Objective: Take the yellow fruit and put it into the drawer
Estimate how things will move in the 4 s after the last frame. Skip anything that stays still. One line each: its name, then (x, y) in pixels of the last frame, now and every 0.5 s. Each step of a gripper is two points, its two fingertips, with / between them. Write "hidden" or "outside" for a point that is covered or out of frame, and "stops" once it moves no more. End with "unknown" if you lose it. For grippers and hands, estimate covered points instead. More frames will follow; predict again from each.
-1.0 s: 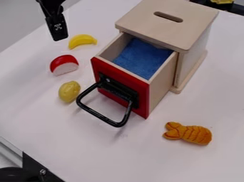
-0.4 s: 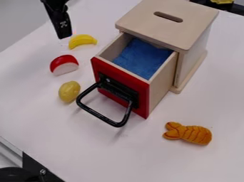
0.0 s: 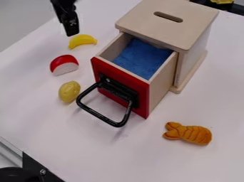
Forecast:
yellow toy banana: (82, 41) (82, 41) (81, 39) (79, 35) (91, 23) (107, 17) (119, 45) (126, 59) (128, 60)
black robot gripper: (73, 35)/(63, 23) (83, 42)/(74, 31) (82, 47)/(74, 35) (78, 41)/(74, 32) (90, 30)/(87, 22) (104, 26)/(104, 18) (116, 54)/(116, 46) (124, 67)/(125, 59) (127, 70)/(128, 59)

